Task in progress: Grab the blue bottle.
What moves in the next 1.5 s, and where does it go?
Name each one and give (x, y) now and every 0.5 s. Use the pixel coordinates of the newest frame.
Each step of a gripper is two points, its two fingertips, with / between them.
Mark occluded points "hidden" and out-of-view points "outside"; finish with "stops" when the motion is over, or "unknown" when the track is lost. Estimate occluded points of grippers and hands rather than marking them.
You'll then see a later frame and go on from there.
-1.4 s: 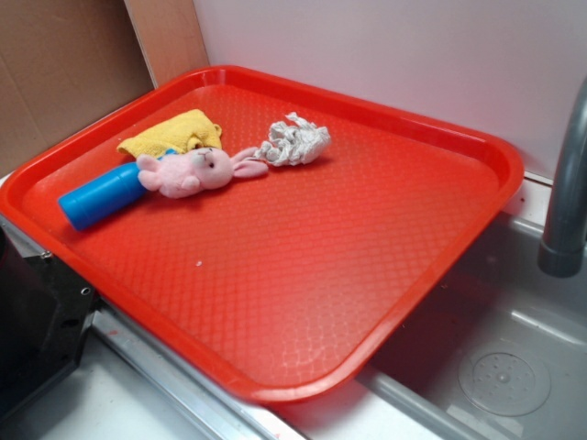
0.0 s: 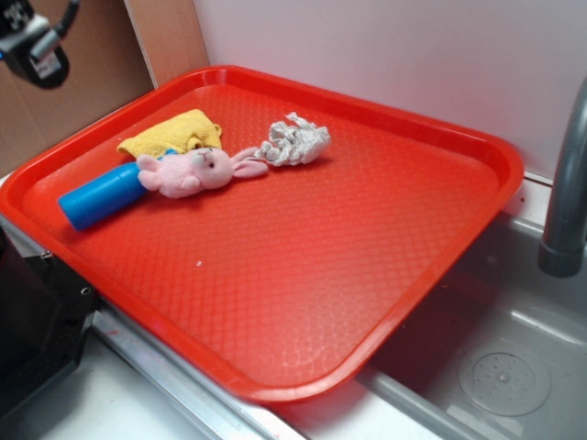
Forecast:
robot's right gripper: (7, 50)/(53, 71) (37, 119)/(82, 137) (88, 174)/(136, 198) (107, 191)/(144, 211)

